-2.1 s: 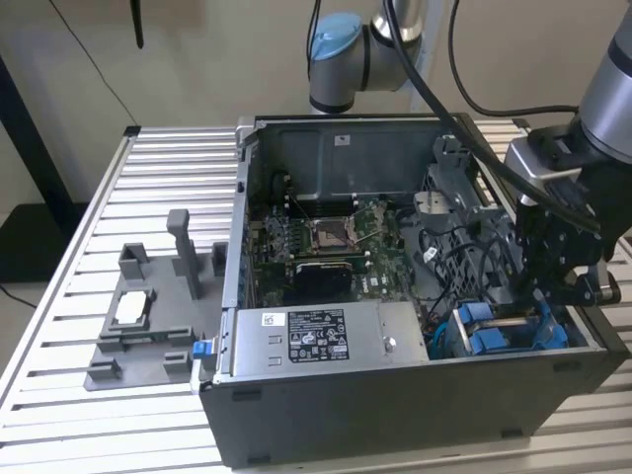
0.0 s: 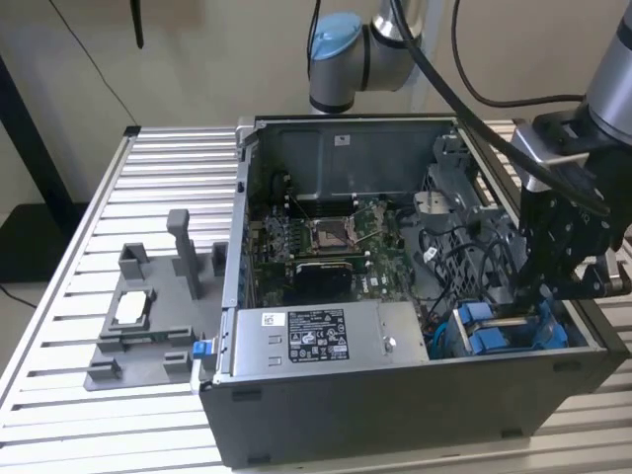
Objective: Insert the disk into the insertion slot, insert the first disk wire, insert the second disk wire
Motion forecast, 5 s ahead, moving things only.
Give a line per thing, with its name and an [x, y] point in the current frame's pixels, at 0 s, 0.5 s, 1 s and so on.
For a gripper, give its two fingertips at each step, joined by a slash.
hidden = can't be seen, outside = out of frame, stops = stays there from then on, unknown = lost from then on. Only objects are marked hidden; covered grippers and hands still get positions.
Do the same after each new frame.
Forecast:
gripper: [510, 265]/[515, 278] [513, 261]/[518, 274] [516, 257]/[521, 270] [519, 253]/[525, 266] [523, 247]/[529, 261] [528, 242]/[534, 255] [529, 240]/[535, 254] [529, 240]/[535, 254] [528, 238]/[534, 251] [524, 232]/[529, 245] [510, 228]/[516, 241]

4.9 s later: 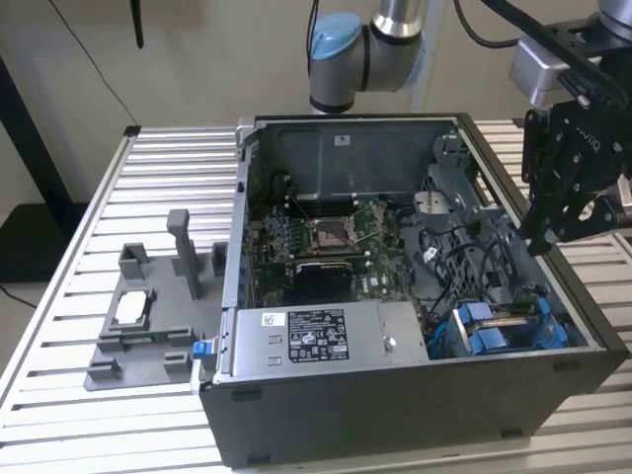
gripper: [514, 229]/[519, 242] [499, 226]/[504, 238] [489, 221]/[494, 234] [481, 218]/[486, 230] [474, 213]/[479, 225] [465, 210]/[470, 222] [460, 212]/[465, 223] [456, 209]/[461, 221] [454, 211]/[460, 222] [447, 213]/[452, 224] [449, 212]/[454, 223]

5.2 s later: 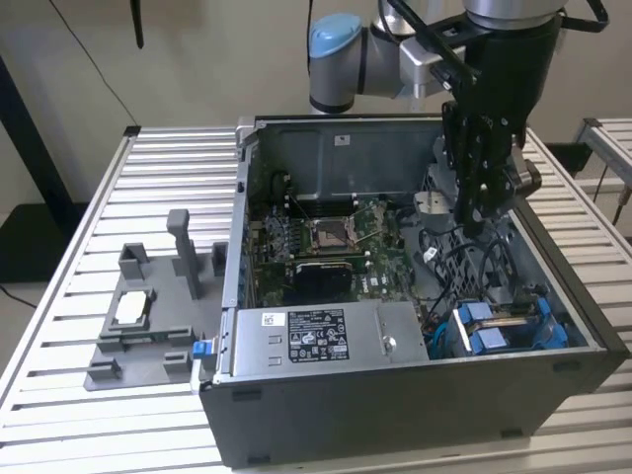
black disk cable: [442, 233] [442, 233] [443, 233] [443, 232] [443, 232] [444, 232] [444, 231] [448, 235] [452, 239] [456, 243] [460, 247]
gripper: [448, 212]/[454, 223] [447, 213]/[451, 223] [448, 216]/[451, 220] [448, 215]/[451, 221] [448, 212]/[454, 222] [450, 213]/[455, 223] [450, 215]/[455, 224] [451, 218]/[454, 222] [457, 225]/[459, 229] [463, 232]/[465, 236] [469, 240]/[471, 244]

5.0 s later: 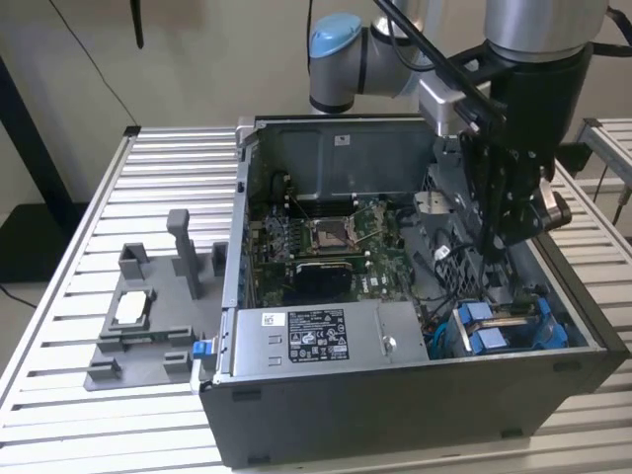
black disk cable: [460, 247] [462, 247] [463, 247] [465, 247] [466, 247] [469, 248] [471, 249] [473, 251] [475, 252] [476, 255] [477, 258]
gripper: [469, 240]/[471, 244] [474, 248]/[476, 252] [478, 255]/[481, 260] [475, 247]/[477, 252] [476, 243]/[478, 248] [481, 245]/[483, 250] [485, 249]/[488, 253] [491, 252]/[493, 257] [493, 260]/[495, 265] [491, 266]/[494, 270] [490, 270]/[492, 275]

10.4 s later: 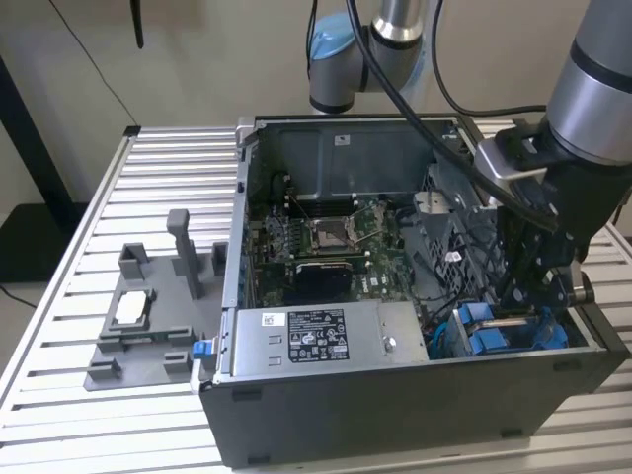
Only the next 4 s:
gripper: [488, 274]/[489, 278] [486, 276]/[488, 280] [485, 276]/[487, 282] [486, 272]/[489, 282] [488, 270]/[491, 281] [491, 264]/[495, 275] [494, 259]/[498, 270] [497, 255]/[501, 266] [498, 253]/[502, 265]

